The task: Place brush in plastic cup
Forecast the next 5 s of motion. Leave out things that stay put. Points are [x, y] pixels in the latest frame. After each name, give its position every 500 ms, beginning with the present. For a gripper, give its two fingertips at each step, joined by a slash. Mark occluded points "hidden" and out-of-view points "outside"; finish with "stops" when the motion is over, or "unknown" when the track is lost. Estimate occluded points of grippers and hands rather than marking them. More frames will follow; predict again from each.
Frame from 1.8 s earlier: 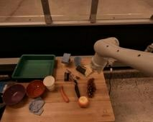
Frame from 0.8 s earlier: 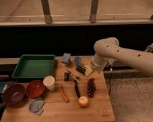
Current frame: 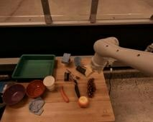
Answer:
black-handled brush: [73, 83] [73, 83] [73, 83] [73, 83] [73, 83] [71, 84] [69, 86] [71, 82] [71, 79] [71, 77] [70, 70]
robot's right gripper: [86, 76]/[97, 72] [76, 79]/[86, 73] [72, 86]/[80, 79] [73, 90]/[82, 83] [73, 94]/[81, 87] [75, 91]/[76, 90] [75, 90]/[75, 89] [76, 84]/[77, 84] [77, 78]/[77, 77] [75, 73]/[76, 72] [73, 67]/[74, 67]

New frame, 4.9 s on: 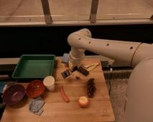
black-handled brush: [69, 72] [72, 62] [77, 55] [81, 48] [83, 50] [84, 56] [83, 57] [81, 57] [80, 57] [80, 60] [80, 60]
robot's right gripper: [73, 69]/[74, 68] [76, 59]/[77, 59] [80, 47]/[81, 46] [87, 41]/[88, 41] [88, 49]/[89, 49] [88, 53]/[89, 53] [87, 53]/[87, 53] [84, 54]/[85, 54] [83, 53]/[84, 53] [84, 52]/[85, 52] [82, 53]/[86, 52]

